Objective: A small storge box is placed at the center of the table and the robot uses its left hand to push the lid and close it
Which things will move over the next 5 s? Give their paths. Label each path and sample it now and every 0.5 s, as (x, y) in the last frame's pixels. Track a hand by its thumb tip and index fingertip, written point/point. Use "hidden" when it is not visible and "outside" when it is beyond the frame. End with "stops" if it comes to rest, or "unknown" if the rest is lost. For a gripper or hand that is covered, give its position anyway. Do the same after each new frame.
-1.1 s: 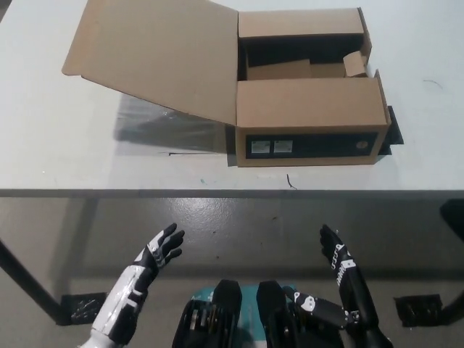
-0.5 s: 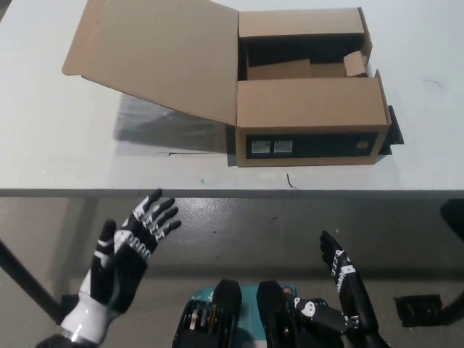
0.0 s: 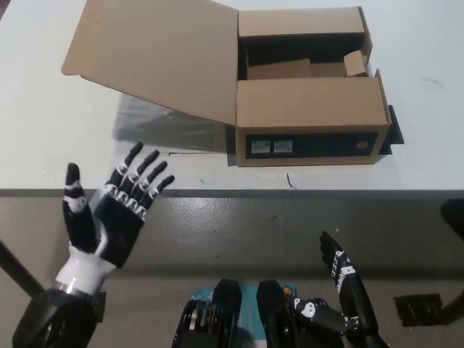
brown cardboard box with hinged lid: (241, 75) (241, 75) (241, 75) (241, 75) (241, 75) (241, 75) (241, 75) (241, 75) (299, 81) (312, 81) (313, 84)
left robot hand: (73, 165)/(140, 144) (46, 138)/(125, 118) (55, 116)/(137, 98) (78, 113)/(155, 102) (91, 133)/(169, 125) (101, 164)/(179, 158) (87, 128)/(160, 124) (80, 78)/(141, 86) (107, 0)/(176, 0) (262, 0)/(297, 7) (276, 37)/(302, 51)
right robot hand: (283, 296)/(324, 233) (282, 297)/(322, 232) (279, 293)/(320, 228) (278, 286)/(320, 222) (278, 283)/(320, 217) (278, 283)/(320, 217) (278, 283)/(320, 217) (278, 282)/(320, 217) (278, 281)/(321, 215) (277, 284)/(319, 217) (279, 287)/(320, 219)

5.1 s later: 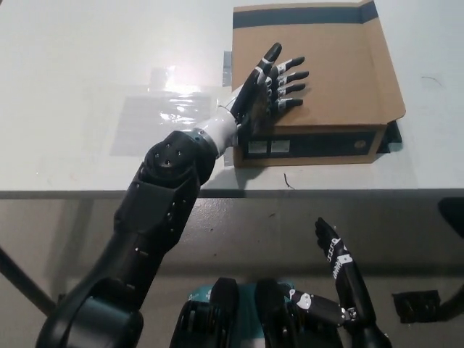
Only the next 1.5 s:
left robot hand: (278, 44)/(303, 59) (254, 64)/(293, 62) (212, 117)/(254, 96) (167, 228)/(196, 209)

